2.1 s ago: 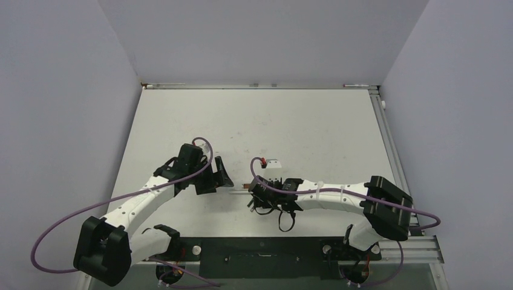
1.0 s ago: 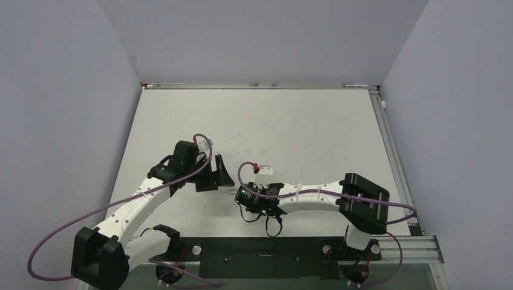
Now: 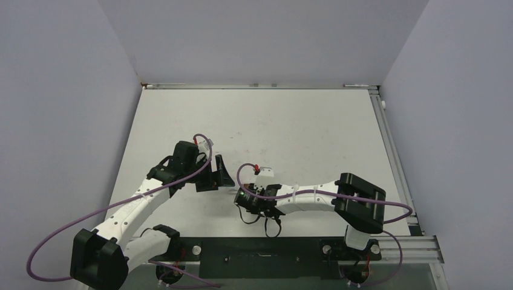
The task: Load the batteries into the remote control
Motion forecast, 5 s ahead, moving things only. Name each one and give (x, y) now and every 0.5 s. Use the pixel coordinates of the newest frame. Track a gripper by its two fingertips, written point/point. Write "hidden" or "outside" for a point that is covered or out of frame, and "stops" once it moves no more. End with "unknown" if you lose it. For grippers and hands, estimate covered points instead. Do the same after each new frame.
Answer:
robot's left gripper: (219, 187)/(234, 184) (219, 187)/(234, 184) (219, 187)/(233, 184) (218, 188)/(233, 184) (218, 189)/(233, 185) (220, 190)/(235, 185) (221, 184)/(236, 178) (225, 178)/(238, 174) (232, 181)/(244, 179) (236, 183)/(247, 183) (238, 186)/(248, 187)
robot's right gripper: (252, 206)/(256, 207) (253, 206)/(256, 207) (256, 208)/(258, 208) (257, 211)/(260, 210) (259, 211)/(260, 211) (263, 210)/(264, 210) (265, 203)/(265, 203) (266, 197)/(267, 196) stops

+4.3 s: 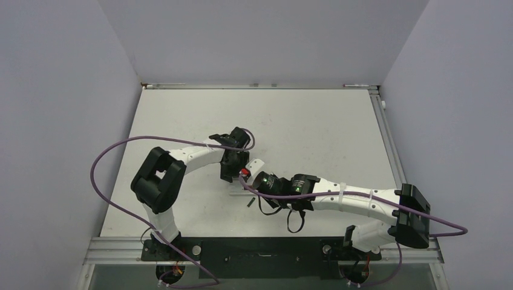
robot's left gripper: (234, 182)/(246, 181) (238, 185)/(248, 185) (234, 185)/(248, 186) (215, 179)/(230, 176) (210, 180)/(225, 176) (207, 180)/(222, 176) (206, 179)/(221, 174) stops
robot's right gripper: (269, 195)/(270, 194) (269, 197)/(269, 196) (267, 197)/(267, 196) (266, 196)/(266, 195) (260, 194)/(261, 193) (256, 194)/(256, 193) (257, 195)/(257, 194) (256, 196)/(256, 195) (254, 199)/(255, 197) stops

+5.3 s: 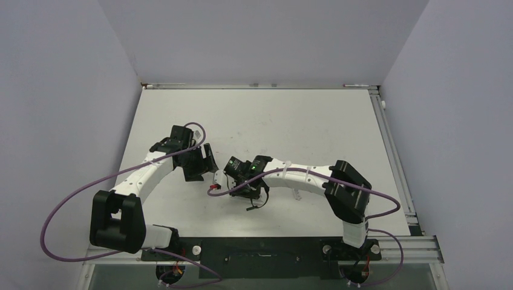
robot's left gripper: (205, 179)/(219, 173) (206, 180)/(221, 174) (214, 187)/(229, 182) (220, 191)/(234, 186) (223, 193)/(236, 189) stops
robot's right gripper: (251, 195)/(251, 192) (253, 190)/(254, 186) (260, 183)/(264, 180) (261, 183)/(261, 183) (254, 191)/(254, 190) (249, 192)/(250, 192) stops

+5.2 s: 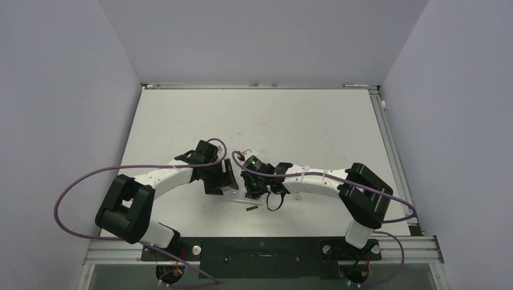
robot's right gripper: (249, 194)/(249, 193) (249, 196)/(249, 195) (247, 195)/(248, 195) (246, 188)/(250, 187) (255, 192)/(261, 189) (255, 195)/(260, 194) stops

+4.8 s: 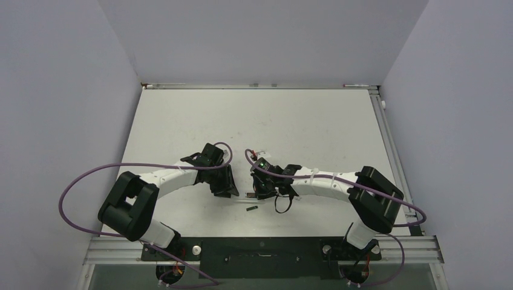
robot's left gripper: (233, 196)/(238, 195) (233, 196)/(238, 195) (233, 196)/(238, 195) (233, 196)/(237, 195) (233, 196)/(236, 195) (227, 197)/(236, 194) (227, 202)/(237, 199) (230, 205)/(241, 202) (227, 204)/(241, 200) (213, 196)/(231, 189) (202, 195)/(219, 184)
robot's right gripper: (256, 196)/(257, 196) (256, 196)/(256, 196) (255, 197)/(256, 197) (253, 197)/(253, 196) (253, 196)/(256, 195) (254, 190)/(258, 188) (255, 187)/(258, 185) (253, 190)/(260, 187) (254, 195)/(265, 188) (245, 196)/(253, 186) (238, 202)/(244, 191)

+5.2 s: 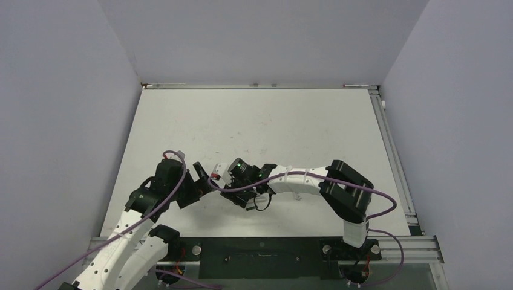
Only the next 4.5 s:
white remote control: (249, 199) (248, 199) (248, 198) (253, 172) (248, 138) (248, 101) (263, 79) (263, 93) (265, 138) (279, 187)
small dark battery: hidden hidden (255, 196) (260, 174) hidden hidden (274, 162) (267, 177) (264, 170) hidden
robot's right gripper: (235, 203)/(240, 192) (236, 203)/(240, 191) (237, 200)/(241, 190) (246, 176)/(253, 168) (233, 131)/(241, 125) (250, 98)/(255, 87) (276, 75)/(281, 60) (267, 89)/(273, 76) (252, 133)/(258, 123) (257, 187)/(261, 177)

